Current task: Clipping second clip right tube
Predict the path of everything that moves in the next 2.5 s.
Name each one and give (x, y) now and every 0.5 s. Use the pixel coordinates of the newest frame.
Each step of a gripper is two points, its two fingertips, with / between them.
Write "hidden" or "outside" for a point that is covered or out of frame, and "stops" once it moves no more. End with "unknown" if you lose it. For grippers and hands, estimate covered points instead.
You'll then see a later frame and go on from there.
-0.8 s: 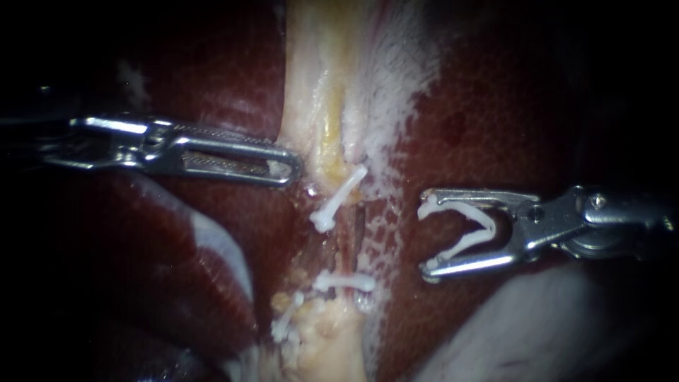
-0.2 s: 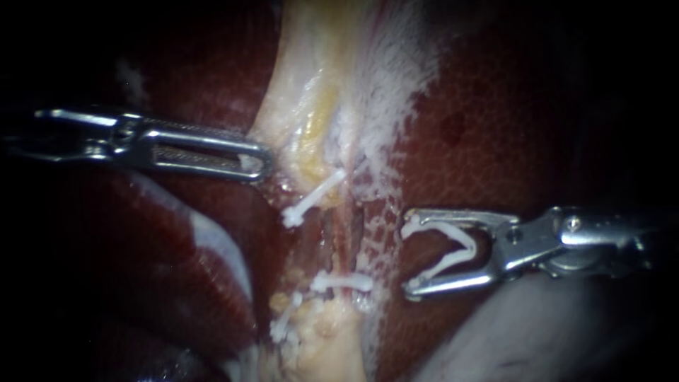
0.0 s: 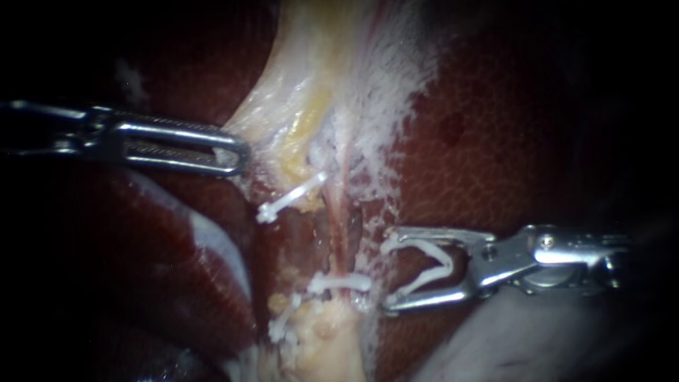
white surgical clip: (422, 267) (381, 272) (353, 281) (347, 280) (341, 280) (334, 279)
yellowish gallbladder tissue: (299, 106) (283, 108) stops
left gripper: (248, 151)/(244, 167) (217, 145)/(213, 166) (214, 145)/(210, 166) (214, 143)/(210, 163) stops
right gripper: (385, 235)/(382, 308) (346, 242)/(343, 309) (324, 249)/(316, 317) (316, 256)/(309, 308) (308, 263)/(302, 299) (300, 270)/(295, 290)

